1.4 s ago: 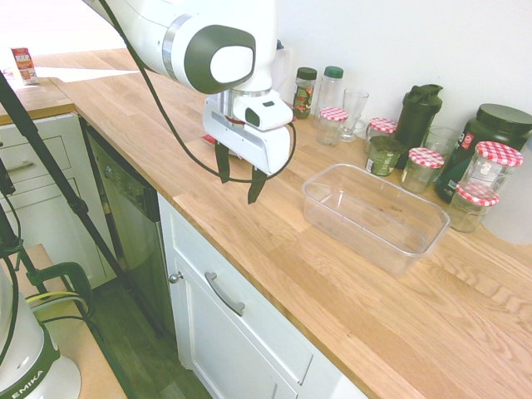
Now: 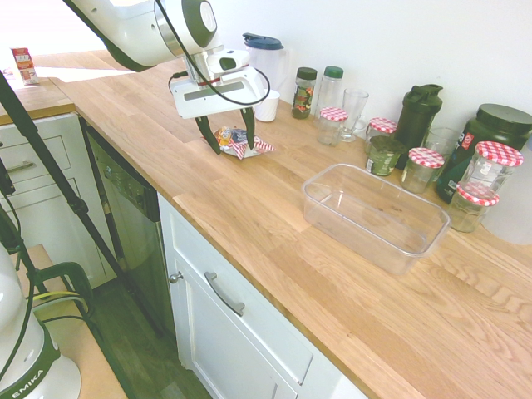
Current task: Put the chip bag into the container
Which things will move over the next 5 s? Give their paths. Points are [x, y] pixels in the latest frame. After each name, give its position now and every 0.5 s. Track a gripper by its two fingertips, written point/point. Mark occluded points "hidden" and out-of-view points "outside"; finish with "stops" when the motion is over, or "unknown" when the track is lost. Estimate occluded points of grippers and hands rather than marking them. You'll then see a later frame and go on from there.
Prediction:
red striped chip bag: [238, 143] [238, 143] [238, 143] [239, 143] [240, 143] [240, 141] [240, 138] [242, 127] [245, 112] [272, 91] [331, 116]
gripper: [252, 146]/[221, 151] [258, 138]/[228, 148] [263, 139]/[233, 150] [255, 138]/[225, 149] [259, 140]/[231, 152] [264, 144]/[236, 156] [260, 146]/[238, 156] [250, 146]/[241, 150] [249, 129]/[249, 129] [278, 93]/[278, 93] [340, 130]/[340, 130]

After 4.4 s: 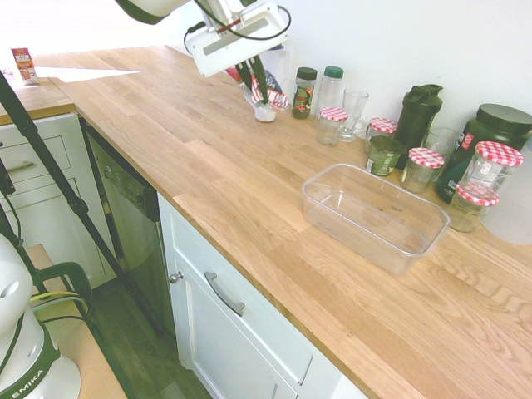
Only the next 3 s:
red striped chip bag: [258, 87] [323, 106] [361, 154] [365, 180] [375, 200] [378, 205] [379, 207]
gripper: [267, 99]/[267, 99] [326, 119]/[326, 119] [365, 167]/[365, 167] [367, 193]/[367, 193] [380, 210]/[380, 210] [381, 220]/[381, 220] [383, 221]/[383, 221]

